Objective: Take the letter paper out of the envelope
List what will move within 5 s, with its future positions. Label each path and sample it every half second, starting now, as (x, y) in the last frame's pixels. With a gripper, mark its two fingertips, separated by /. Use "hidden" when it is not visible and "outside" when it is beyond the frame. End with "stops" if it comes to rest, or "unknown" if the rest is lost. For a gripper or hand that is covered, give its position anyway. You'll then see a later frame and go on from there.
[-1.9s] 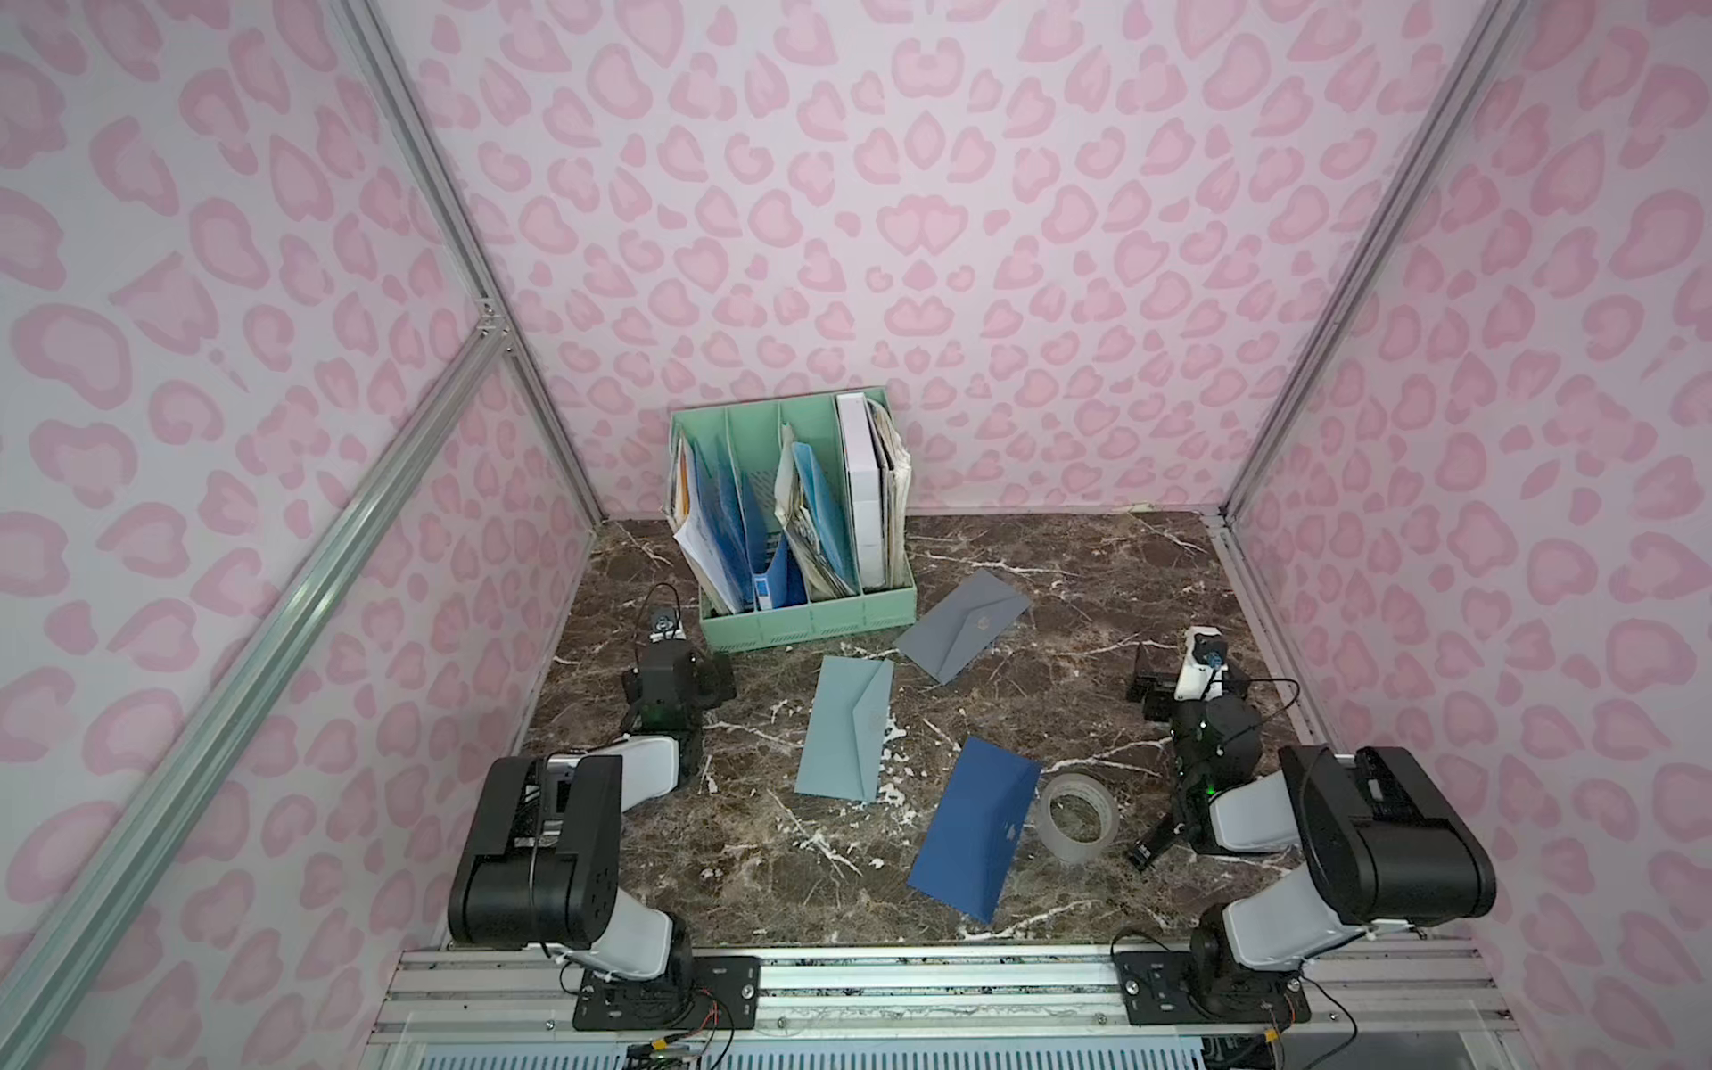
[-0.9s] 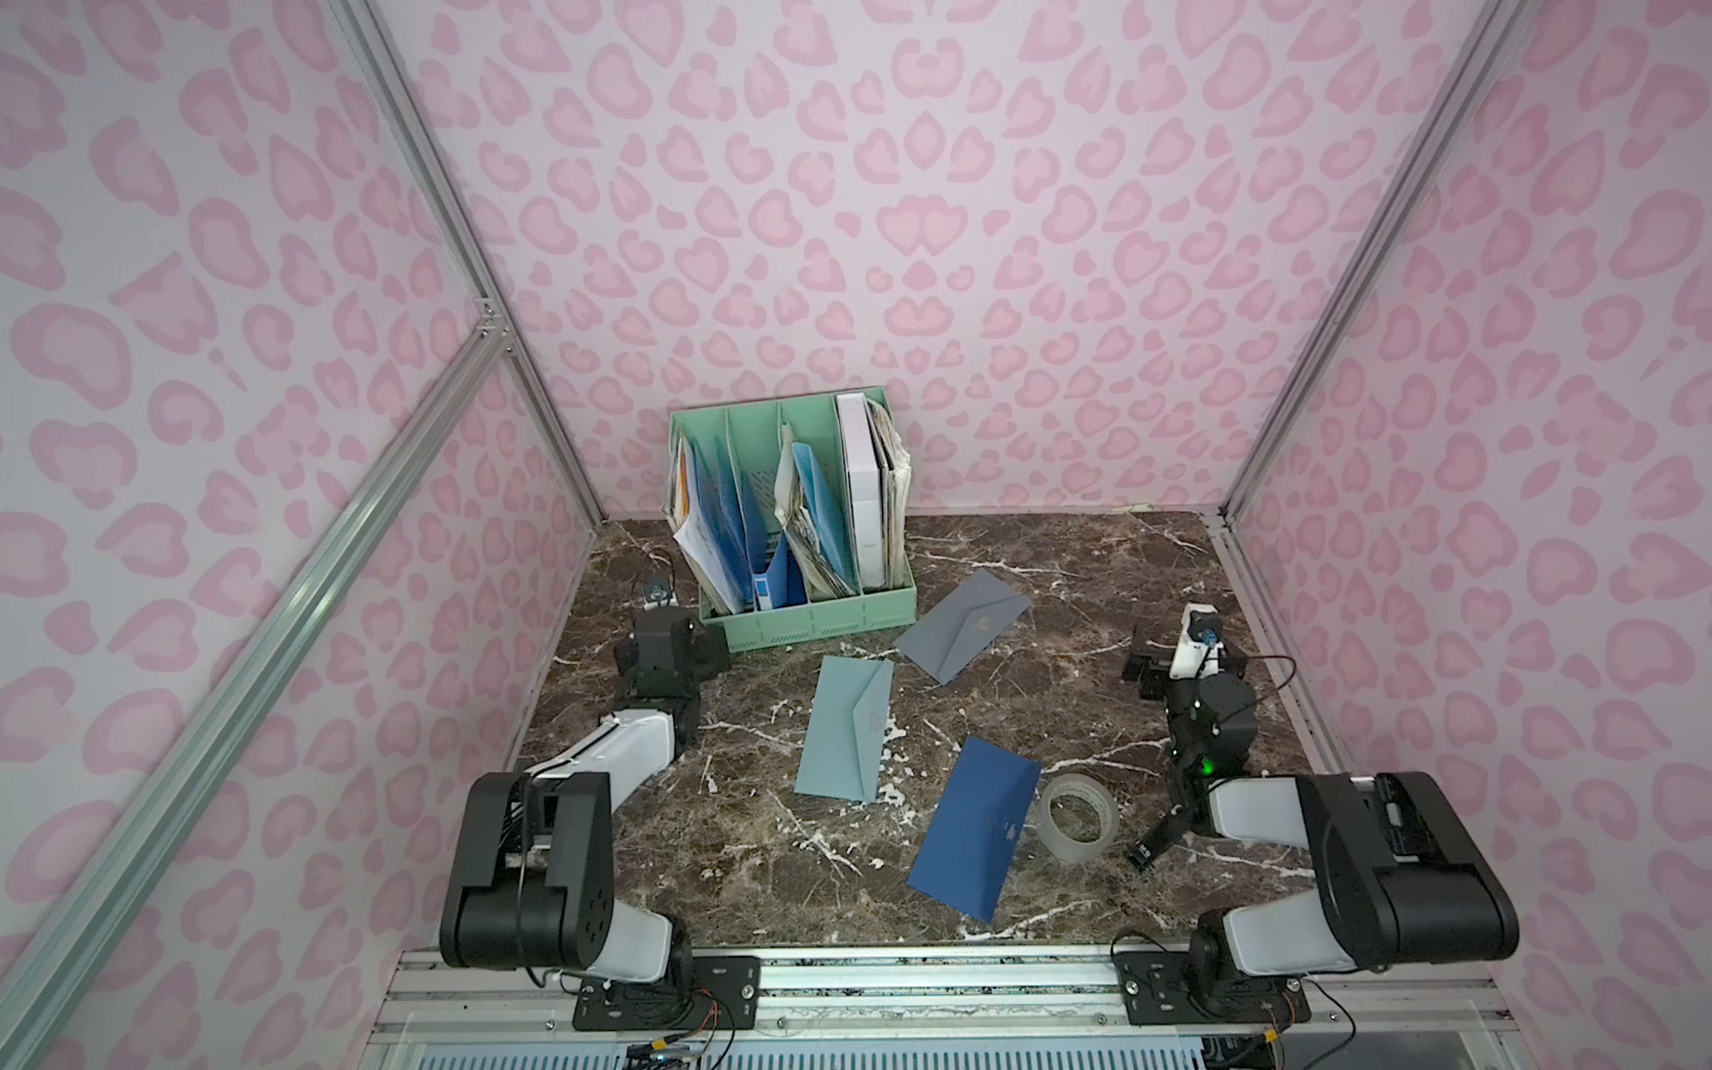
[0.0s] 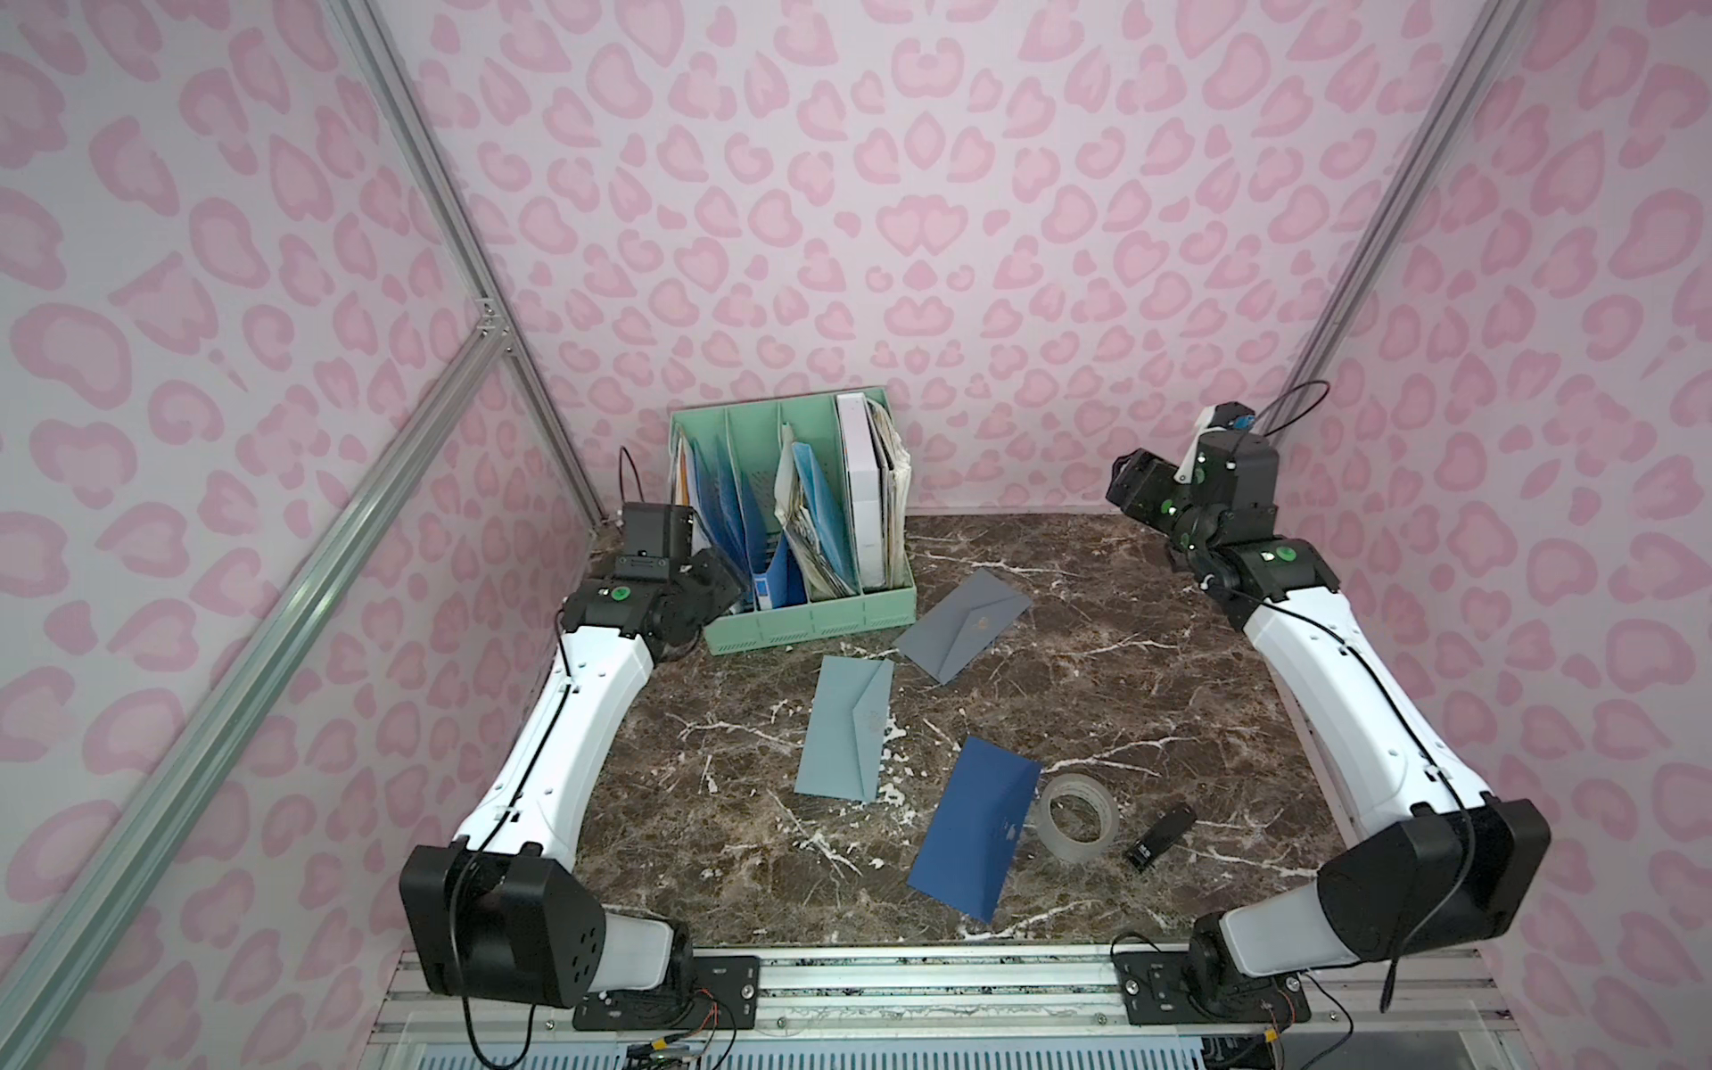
gray envelope: (963, 623) (963, 623) (963, 623) (963, 623) (965, 629) (973, 637) (976, 637) (1022, 594) (1030, 551) (1017, 551) (1014, 561)
cream letter paper with ornate border: hidden hidden hidden hidden hidden hidden (982, 642) (1024, 599) (1024, 559) (1010, 562) (1004, 570)
robot's left gripper: (699, 607)/(738, 574) (806, 671)/(846, 648) (829, 676)/(868, 656) (830, 678)/(869, 660) (832, 676)/(871, 658) (833, 675)/(871, 658) (840, 663)/(882, 642) (863, 625)/(911, 599) (908, 589)/(945, 556) (919, 547)/(949, 525) (908, 553)/(941, 536)
robot's right gripper: (1119, 462)/(1169, 486) (985, 547)/(1040, 565) (956, 595)/(1006, 612) (962, 615)/(1005, 631) (970, 620)/(1000, 631) (988, 634)/(1004, 640) (1013, 630)/(1014, 630) (1037, 581)/(1038, 581) (1068, 549)/(1068, 549) stops

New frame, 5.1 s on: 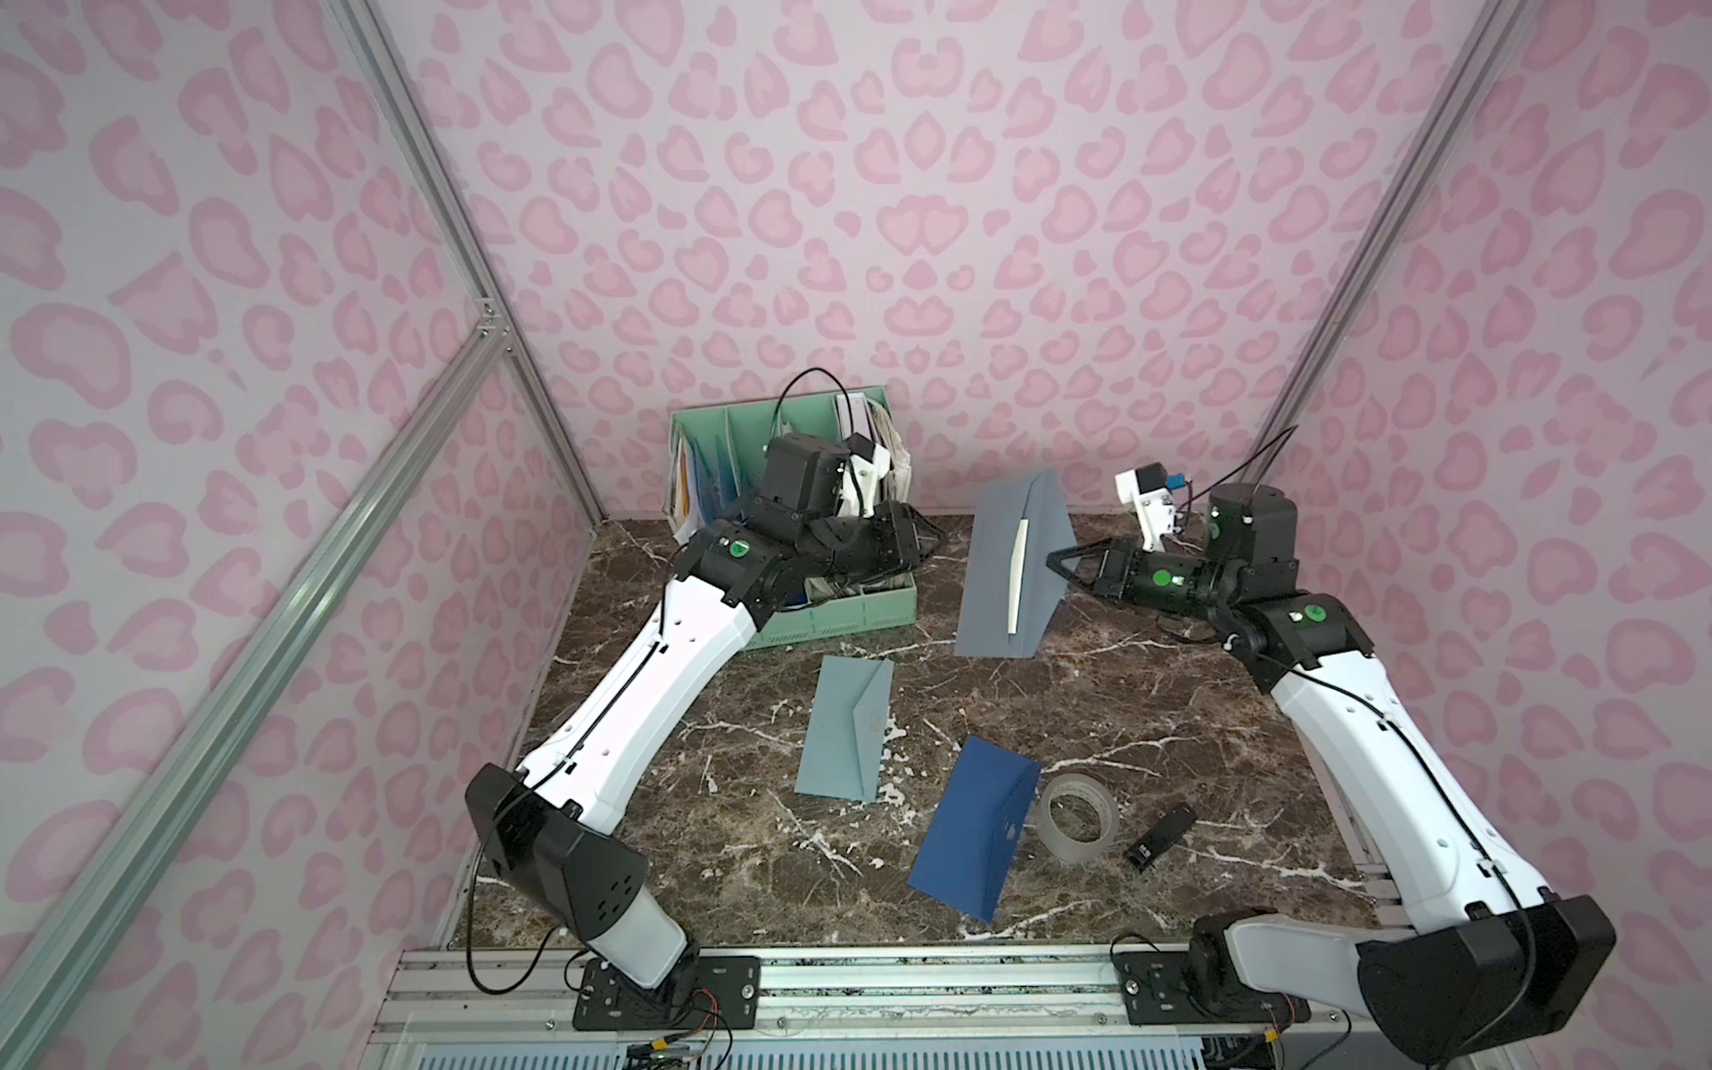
gray envelope: (1014, 564) (976, 578) (960, 591) (966, 594) (982, 597) (980, 599) (975, 603) (969, 606) (984, 601) (988, 589) (966, 583)
cream letter paper with ornate border: (1003, 572) (971, 586) (955, 597) (960, 599) (971, 599) (971, 600) (966, 602) (963, 599) (965, 580) (935, 567) (890, 575)
robot's left gripper: (925, 550)/(949, 540) (951, 576)/(979, 575) (950, 579)/(983, 582) (948, 588)/(979, 593) (953, 594)/(977, 598) (963, 598)/(977, 601) (971, 600)/(972, 600) (972, 599)/(974, 600) (980, 573)/(982, 573) (911, 547)/(913, 547) (875, 558)/(876, 558)
robot's right gripper: (1050, 560)/(1050, 560) (1010, 571)/(1011, 571) (997, 579)/(997, 579) (991, 578)/(992, 579) (989, 578)/(989, 579) (986, 578)/(986, 578) (984, 578)/(985, 578) (989, 584)/(989, 585) (1007, 587)/(1008, 587) (1010, 570)/(1011, 570) (992, 566)/(992, 566)

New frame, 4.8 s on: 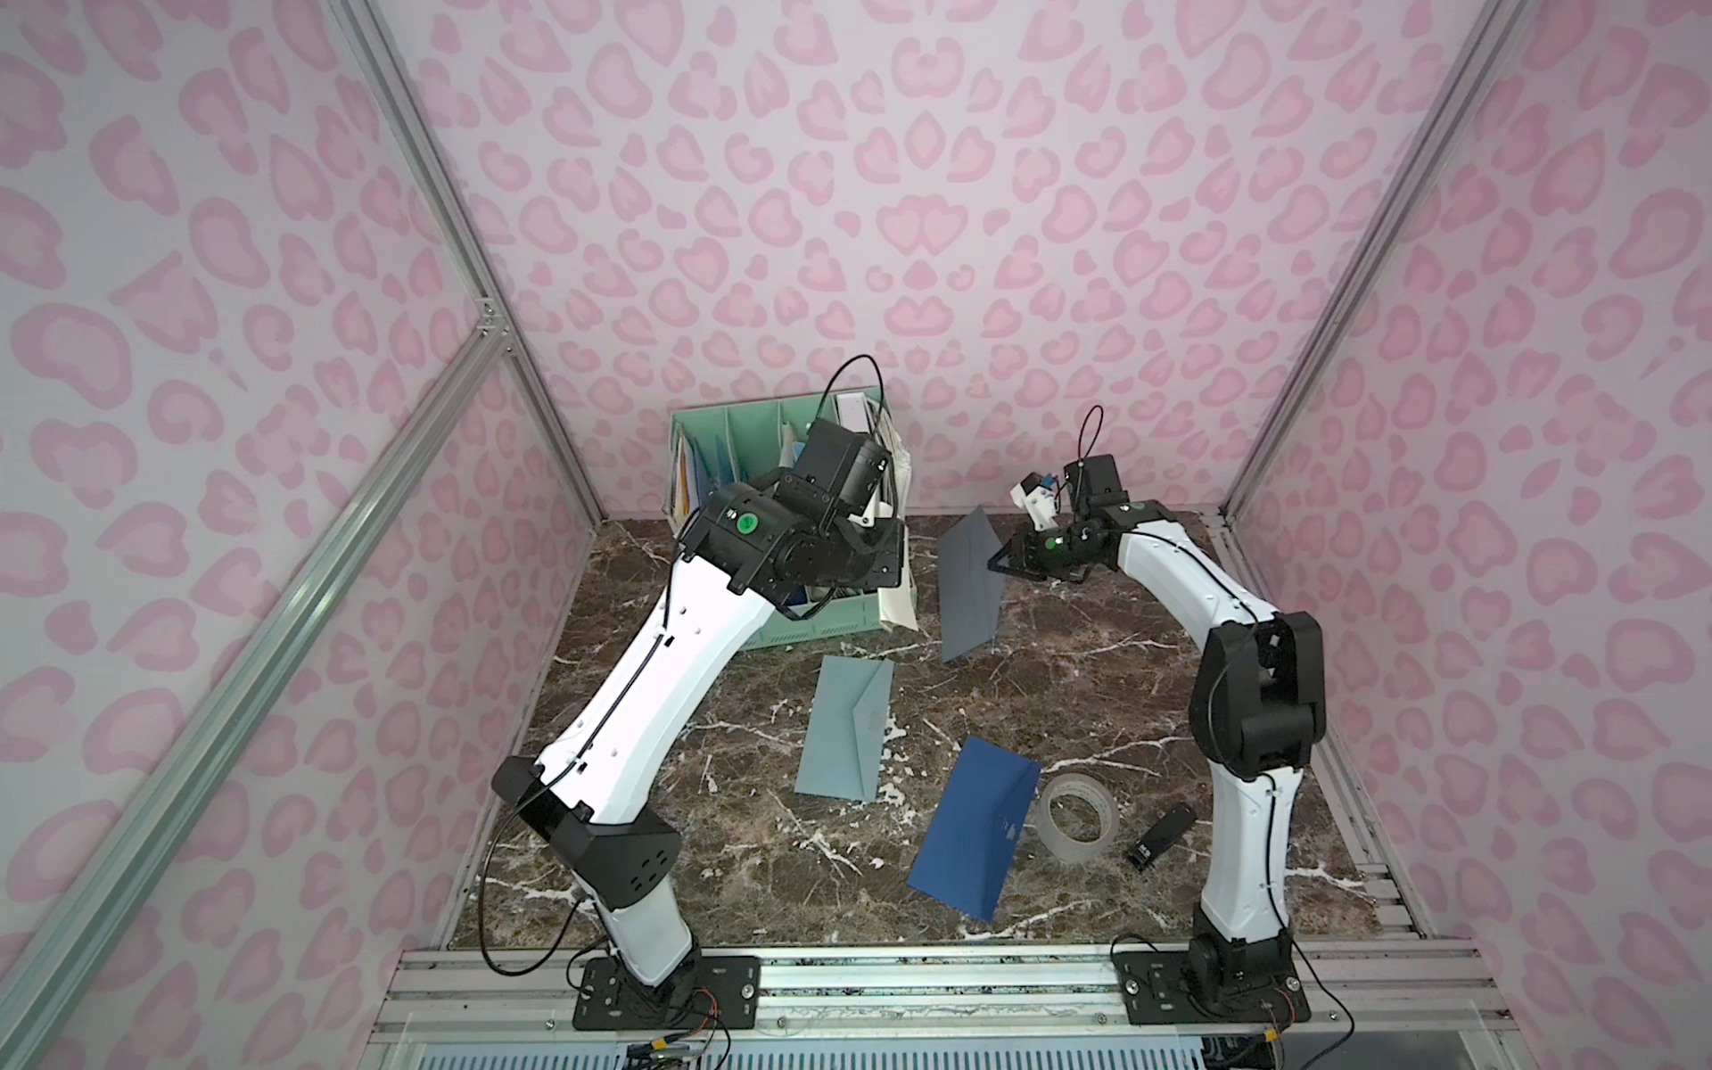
cream letter paper with ornate border: (896, 572) (883, 577) (887, 574) (901, 530) (915, 524) (926, 526) (946, 508) (970, 513) (972, 598) (952, 570) (944, 581)
robot's left gripper: (884, 558)/(886, 558) (869, 559)/(871, 559) (871, 558)/(873, 558) (873, 511)/(875, 510) (897, 501)/(899, 500) (901, 513)/(903, 512) (918, 523)/(920, 522) (875, 533)/(918, 494) (865, 572)/(907, 514) (895, 611)/(934, 555) (915, 605)/(930, 582)
robot's right gripper: (992, 564)/(993, 564) (995, 571)/(995, 571) (1000, 539)/(1032, 552) (965, 568)/(978, 593) (959, 541)/(960, 567) (957, 537)/(957, 553) (956, 534)/(955, 542) (979, 518)/(980, 519) (995, 620)/(996, 619) (971, 612)/(971, 611) (967, 607)/(967, 606)

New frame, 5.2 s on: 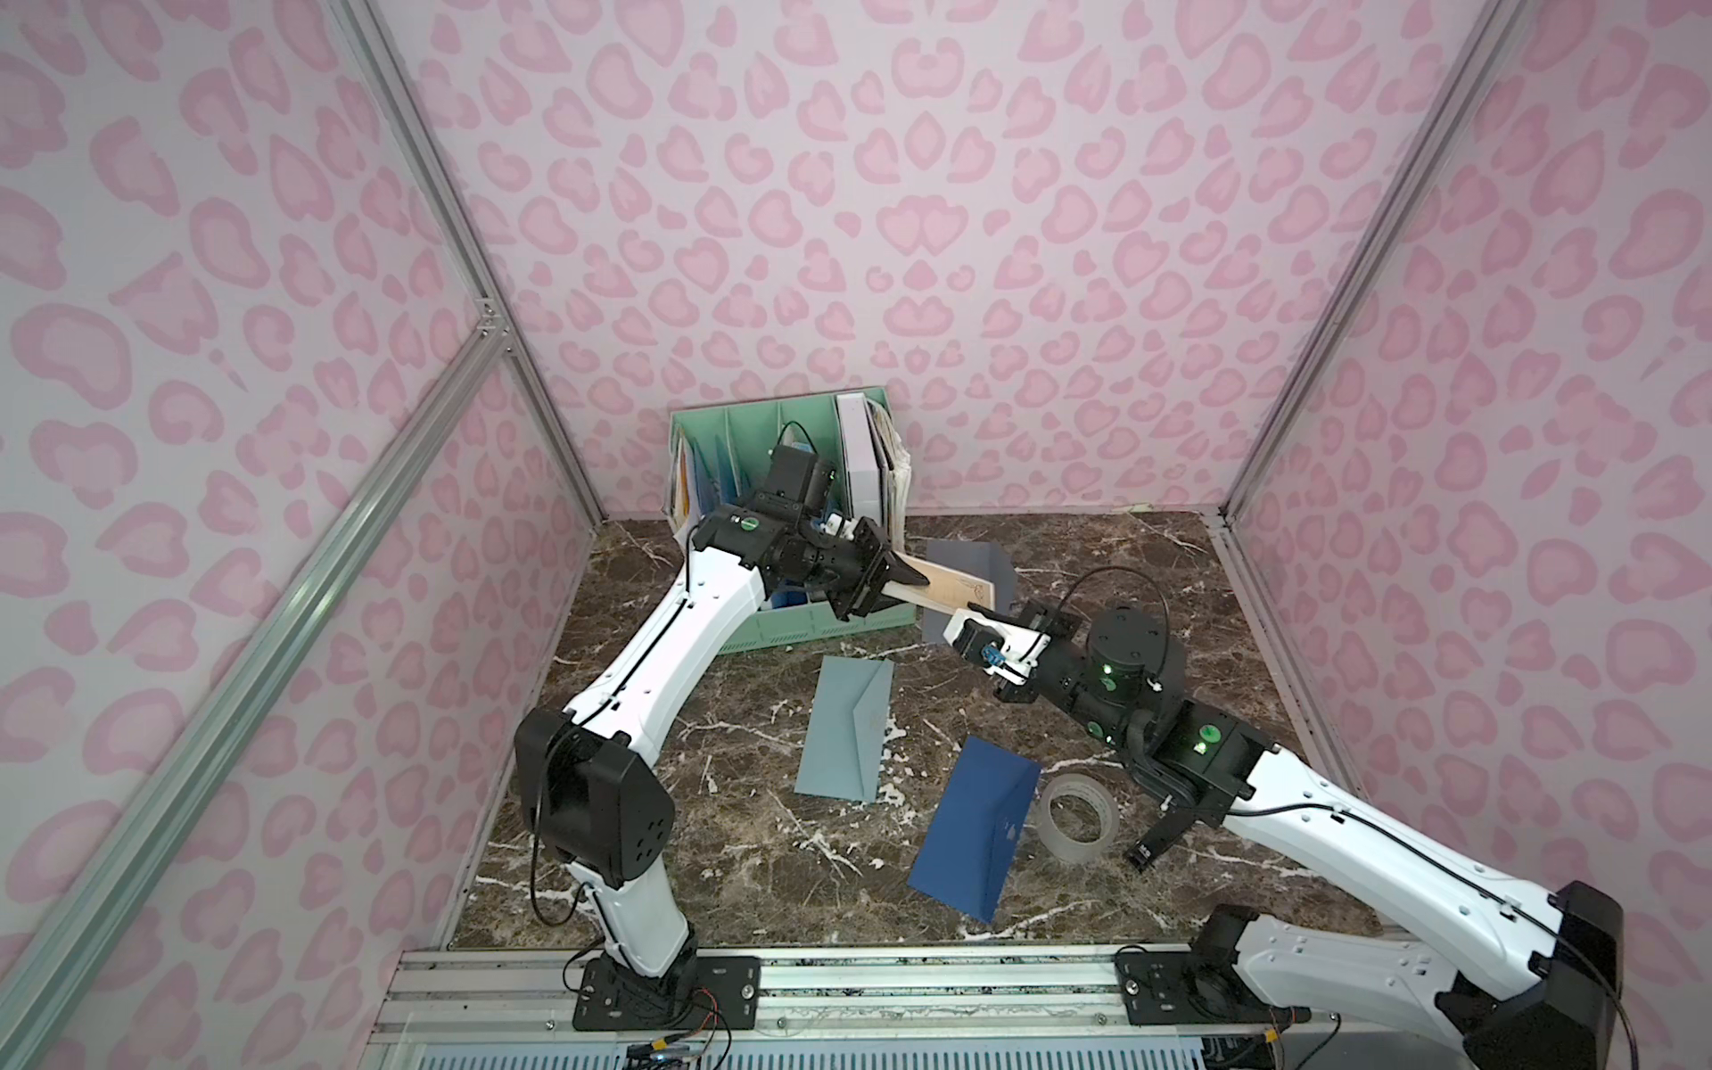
cream letter paper with ornate border: (939, 588) (936, 591) (934, 583) (931, 548) (964, 528) (992, 524) (1004, 526) (1041, 530) (1084, 533) (1104, 541) (1088, 555)
robot's left gripper: (921, 594)/(929, 581) (927, 563)/(928, 561) (929, 539)/(930, 537) (918, 507)/(919, 506) (950, 478)/(951, 477) (987, 478)/(987, 476) (992, 480)/(993, 478) (892, 541)/(926, 506) (855, 610)/(895, 578) (841, 621)/(885, 596) (840, 615)/(883, 591)
robot's right gripper: (968, 608)/(969, 607) (959, 641)/(965, 628) (947, 676)/(965, 646) (1054, 566)/(1104, 540) (1029, 539)/(1035, 544) (1026, 517)/(1021, 524) (1023, 516)/(1023, 517) (1086, 503)/(1086, 503) (1118, 512)/(1118, 512) (1105, 553)/(1105, 553) (1084, 563)/(1085, 563)

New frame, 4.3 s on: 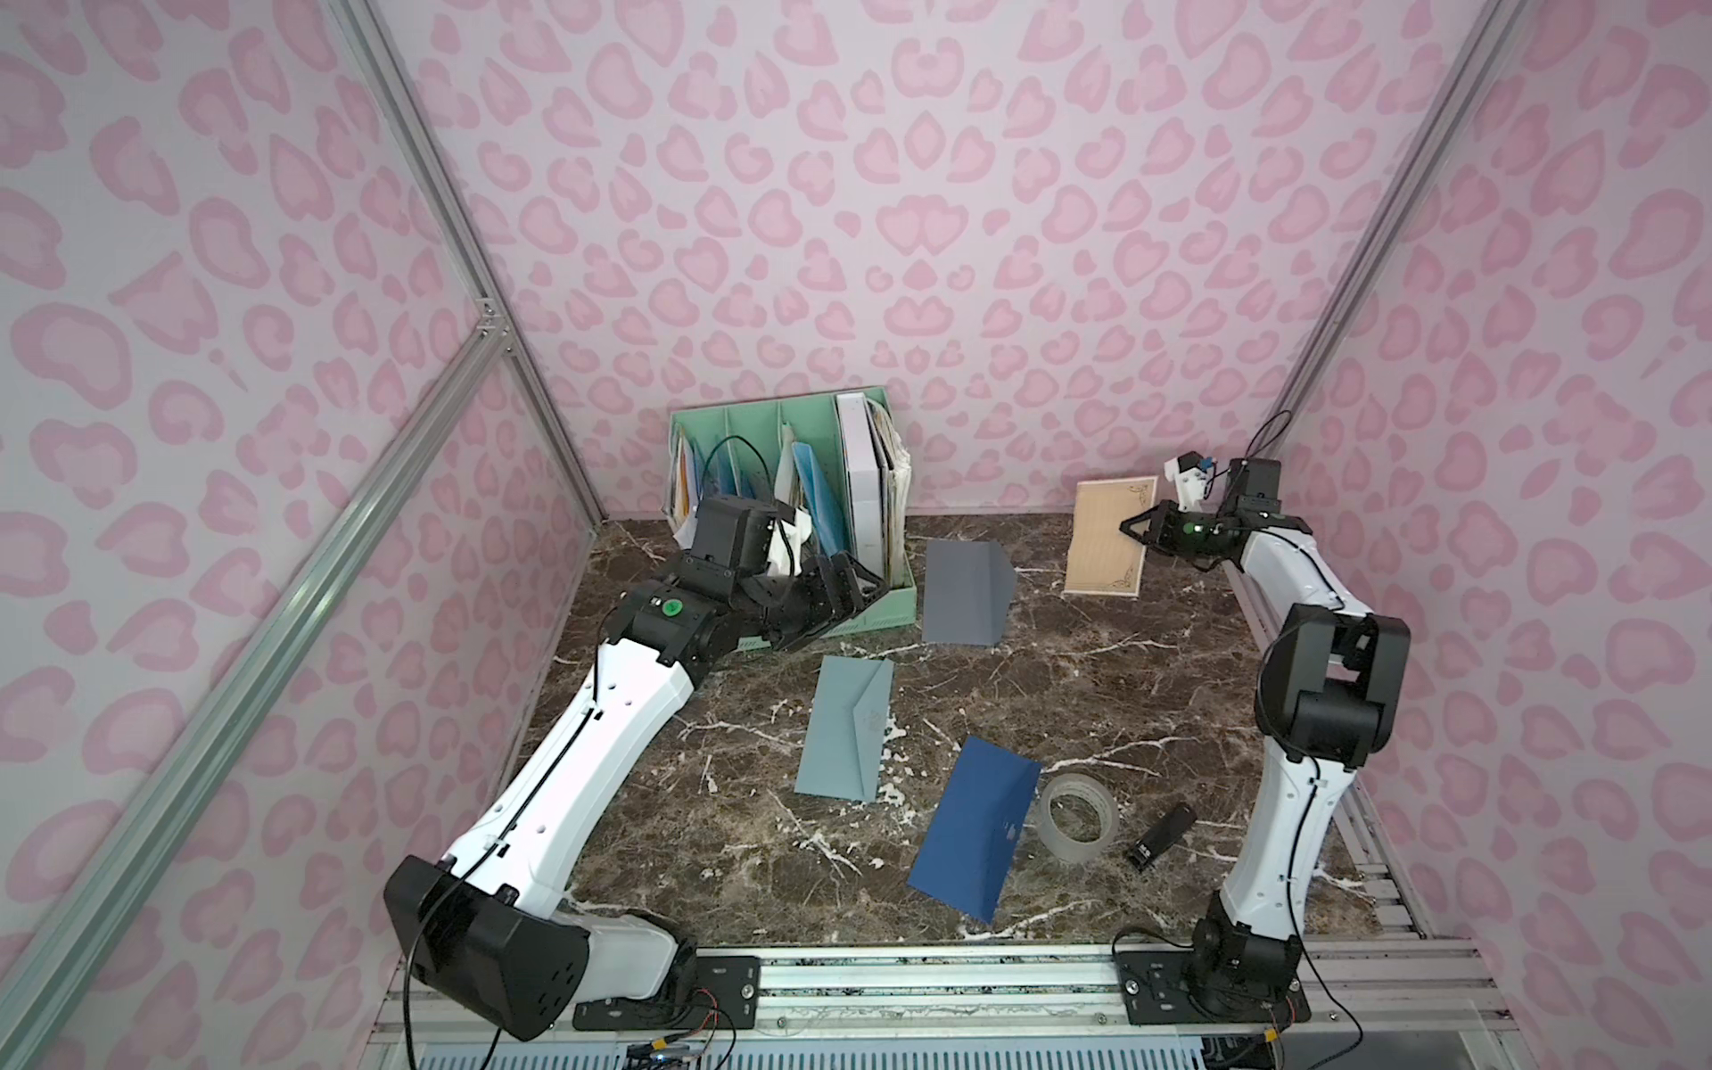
light teal envelope: (845, 728) (845, 728) (845, 728) (845, 728) (845, 728) (845, 728) (845, 728) (845, 728) (847, 730) (864, 699) (894, 645)
cream letter paper with ornate border: (1110, 535) (1094, 549) (1078, 564) (1062, 578) stops
robot's left gripper: (844, 615)/(886, 588) (842, 618)/(886, 593) (837, 614)/(880, 589) (835, 617)/(879, 593) (810, 642)/(851, 620) (751, 741)/(777, 728) (756, 790)/(783, 769) (762, 772)/(787, 753) (769, 770)/(793, 752) (771, 761)/(797, 741) (797, 702)/(834, 669)
robot's right gripper: (1122, 526)/(1123, 526) (1082, 563)/(1082, 564) (1078, 564)/(1092, 572) (1127, 519)/(1152, 529) (1086, 476)/(1116, 482) (888, 650)/(927, 641) (812, 732)/(866, 712) (829, 733)/(881, 718) (852, 734)/(882, 727) (881, 719)/(883, 719) (931, 631)/(932, 631)

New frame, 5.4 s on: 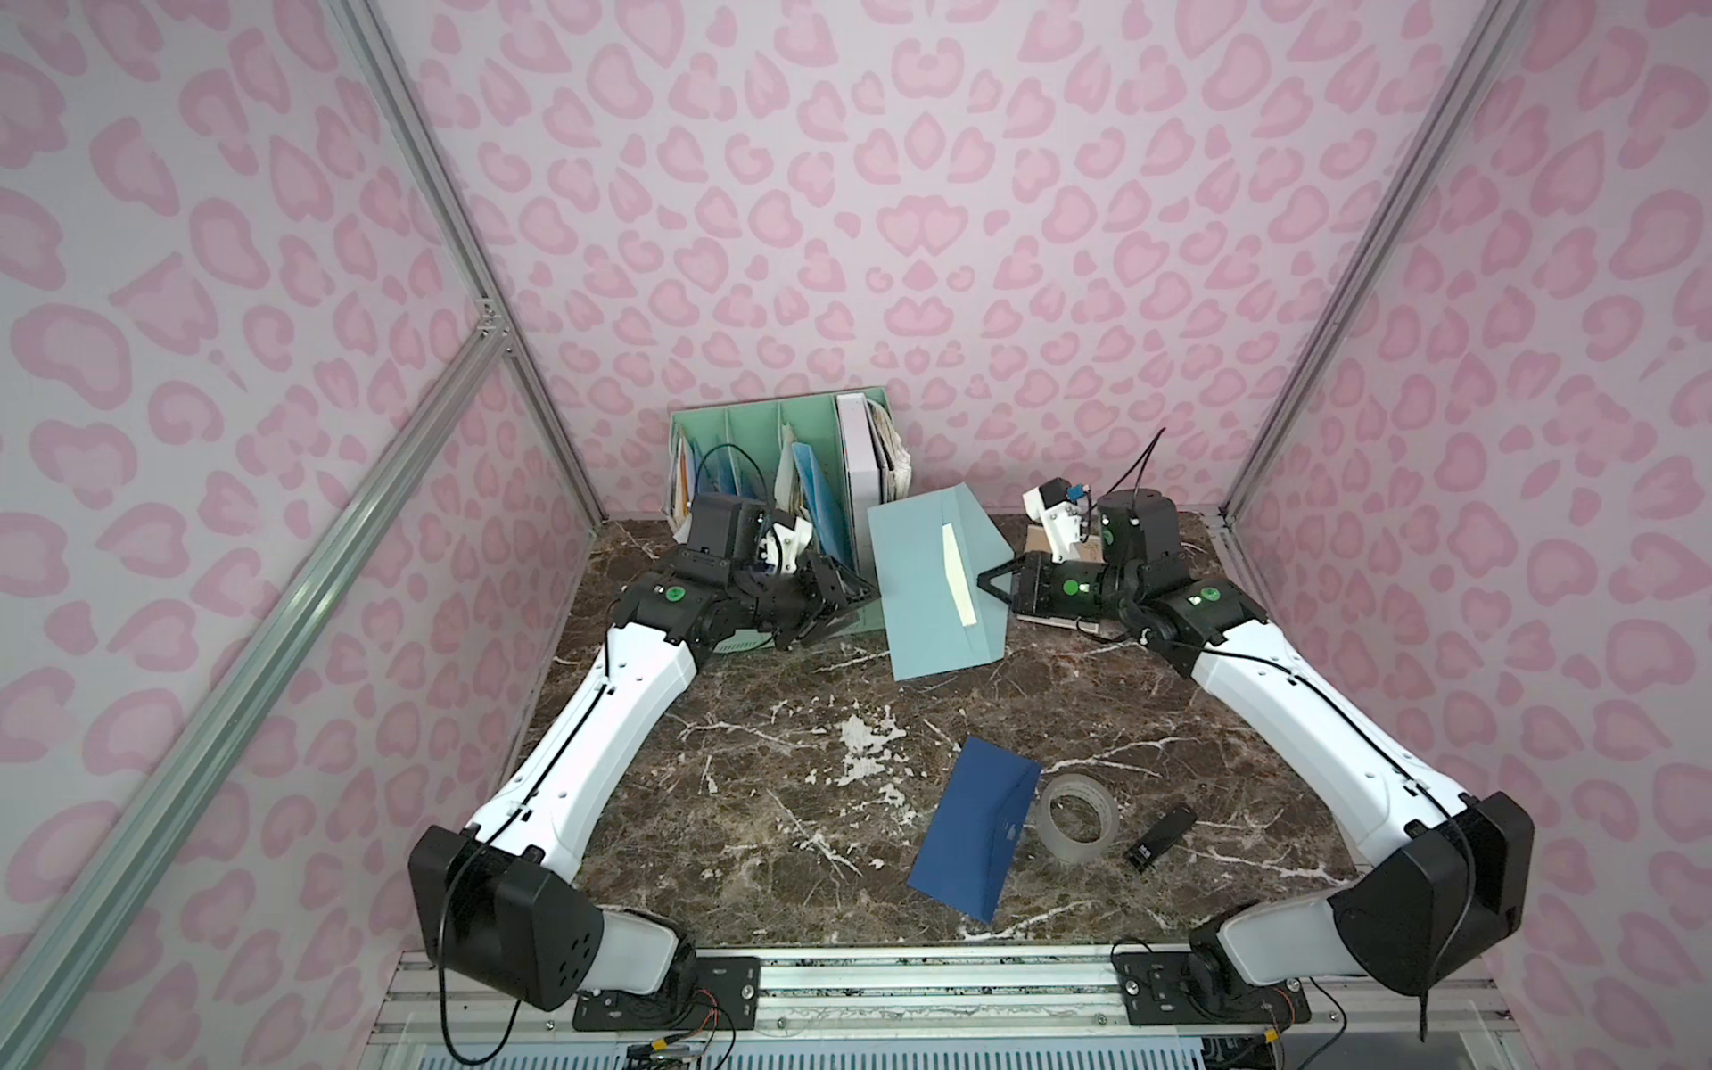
light teal envelope: (939, 580) (945, 586) (948, 592) (939, 597) (933, 601) (936, 602) (942, 599) (942, 599) (939, 610) (949, 624) (920, 654)
folded cream letter paper: (942, 580) (946, 585) (948, 589) (936, 594) (931, 595) (927, 595) (926, 594) (926, 594) (927, 599) (933, 582) (890, 580)
robot's left gripper: (860, 615)/(880, 595) (912, 582)/(932, 565) (923, 587)/(947, 567) (926, 595)/(958, 572) (919, 598)/(947, 579) (911, 596)/(939, 581) (918, 599)/(931, 592) (928, 597)/(930, 595) (928, 590)/(930, 589) (933, 573)/(934, 572) (877, 540)/(878, 539)
robot's right gripper: (979, 581)/(979, 581) (986, 585)/(986, 586) (984, 589)/(984, 589) (968, 593)/(969, 593) (949, 594)/(949, 594) (931, 585)/(931, 585) (926, 597)/(927, 597) (928, 598)/(929, 598) (936, 602)/(937, 602) (961, 615)/(962, 614) (954, 644)/(955, 644)

